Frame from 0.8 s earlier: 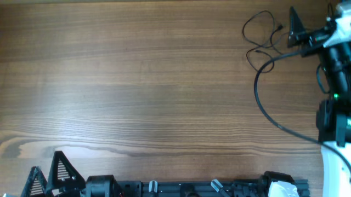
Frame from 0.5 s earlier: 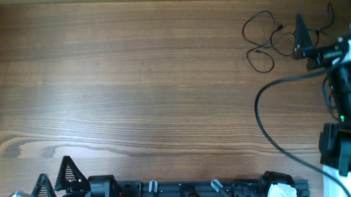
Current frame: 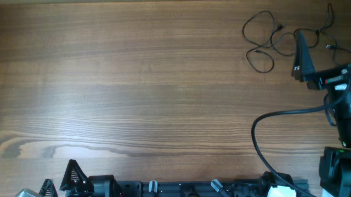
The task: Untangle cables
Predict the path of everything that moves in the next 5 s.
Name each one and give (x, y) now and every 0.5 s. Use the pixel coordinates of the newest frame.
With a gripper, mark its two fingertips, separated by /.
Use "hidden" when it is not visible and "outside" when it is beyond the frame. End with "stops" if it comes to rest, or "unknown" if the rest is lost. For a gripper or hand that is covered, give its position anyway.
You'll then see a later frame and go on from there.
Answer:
robot's left gripper: (49, 180)/(72, 161) (55, 135)/(77, 121) (81, 105)/(106, 99) (91, 107)/(117, 103) (91, 107)/(117, 103) (91, 107)/(117, 103) (91, 107)/(117, 103) (91, 107)/(117, 103) (90, 106)/(119, 104) stops
robot's right gripper: (300, 31)/outside (307, 50)/outside (314, 78)/outside (319, 105)/outside (319, 106)/outside (324, 149)/outside outside outside outside (303, 196)/outside (301, 196)/outside

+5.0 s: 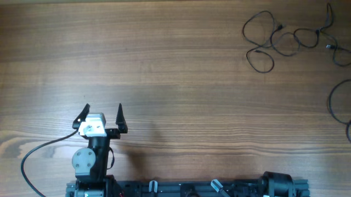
robot's right gripper: (301, 196)/outside (290, 175)/outside (256, 98)/(294, 87) (252, 97)/(284, 93) (248, 103)/(277, 100) (248, 103)/(278, 99) (251, 102)/(281, 98) stops

